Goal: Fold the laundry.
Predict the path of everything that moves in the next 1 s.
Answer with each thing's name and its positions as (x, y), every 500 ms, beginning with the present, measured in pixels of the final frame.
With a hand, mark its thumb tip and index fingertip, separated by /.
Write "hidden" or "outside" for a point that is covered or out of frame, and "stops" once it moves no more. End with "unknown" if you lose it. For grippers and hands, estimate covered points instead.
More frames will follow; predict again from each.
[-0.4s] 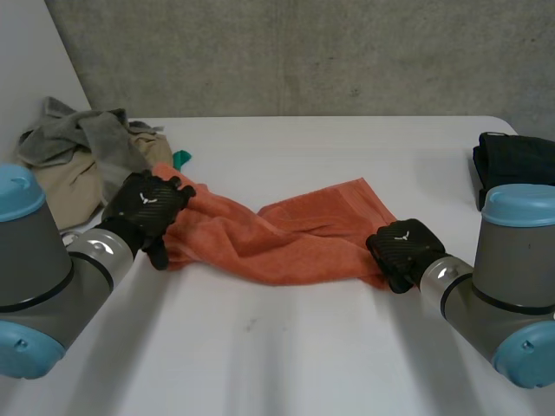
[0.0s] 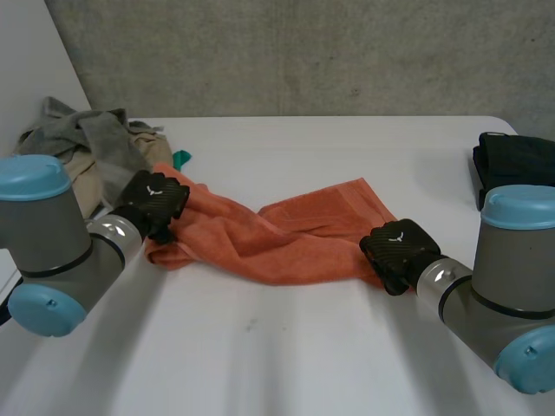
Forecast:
left black-gloved robot hand: (170, 239)/(179, 213) (157, 185)/(175, 132) (171, 190)/(192, 136)
right black-gloved robot hand: (393, 291)/(365, 250) (395, 289)/(369, 242) (410, 279)/(392, 246)

